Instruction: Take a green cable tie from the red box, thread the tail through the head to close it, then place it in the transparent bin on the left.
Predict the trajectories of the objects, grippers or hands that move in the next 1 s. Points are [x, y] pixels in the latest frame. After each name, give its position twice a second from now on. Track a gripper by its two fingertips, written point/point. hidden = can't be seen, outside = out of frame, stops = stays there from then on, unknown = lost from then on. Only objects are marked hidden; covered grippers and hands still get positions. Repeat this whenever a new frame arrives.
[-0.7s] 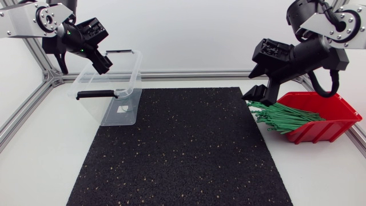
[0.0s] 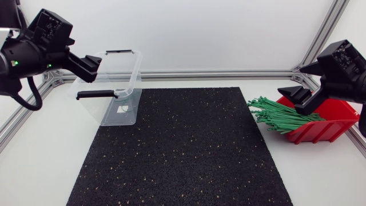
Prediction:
robot's left gripper: [75, 43]/[104, 62] [58, 70]/[92, 85] [42, 94]/[79, 103]
robot's right gripper: [275, 91]/[299, 70] [281, 106]/[310, 91] [283, 110]/[318, 99]

